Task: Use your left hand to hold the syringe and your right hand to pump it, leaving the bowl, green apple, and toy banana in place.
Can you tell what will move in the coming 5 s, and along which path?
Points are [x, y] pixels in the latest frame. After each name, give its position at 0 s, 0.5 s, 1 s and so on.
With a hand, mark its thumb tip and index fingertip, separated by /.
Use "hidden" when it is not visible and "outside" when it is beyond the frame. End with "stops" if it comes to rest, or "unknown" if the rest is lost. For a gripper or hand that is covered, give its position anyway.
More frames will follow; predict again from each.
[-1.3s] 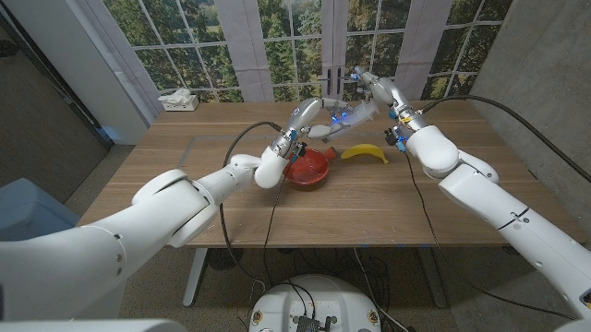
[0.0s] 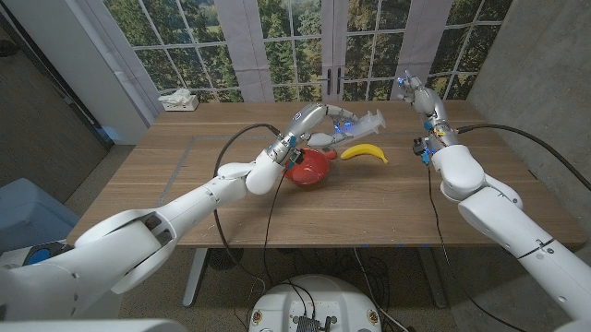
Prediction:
large clear plastic syringe: [356, 129] [356, 141] [355, 154] [353, 168] [351, 177] [349, 184] [348, 196] [348, 210] stops
left robot hand: [346, 136]/[356, 119] [349, 146]/[359, 130] [352, 157]/[362, 141] [355, 168]/[362, 153] [353, 178]/[361, 162] [352, 185]/[359, 169] [350, 186]/[359, 171] [351, 183]/[362, 170] [353, 176]/[365, 153] [353, 163]/[361, 131] [350, 143]/[351, 113]
right robot hand: [399, 96]/[399, 80] [404, 99]/[404, 84] [410, 101]/[410, 86] [409, 102]/[410, 87] [408, 104]/[409, 89] [408, 106]/[409, 90] [408, 106]/[409, 90] [408, 106]/[409, 90] [404, 105]/[405, 89] [400, 107]/[402, 91] [397, 109]/[400, 94]

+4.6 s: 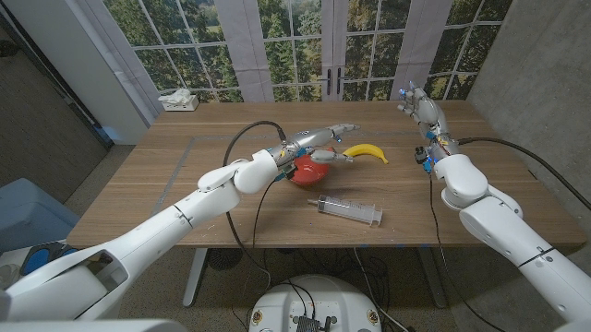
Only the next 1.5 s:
left robot hand: [353, 160]/[360, 127] [349, 139]/[348, 110] [335, 125]/[333, 100] [320, 110]/[319, 89]

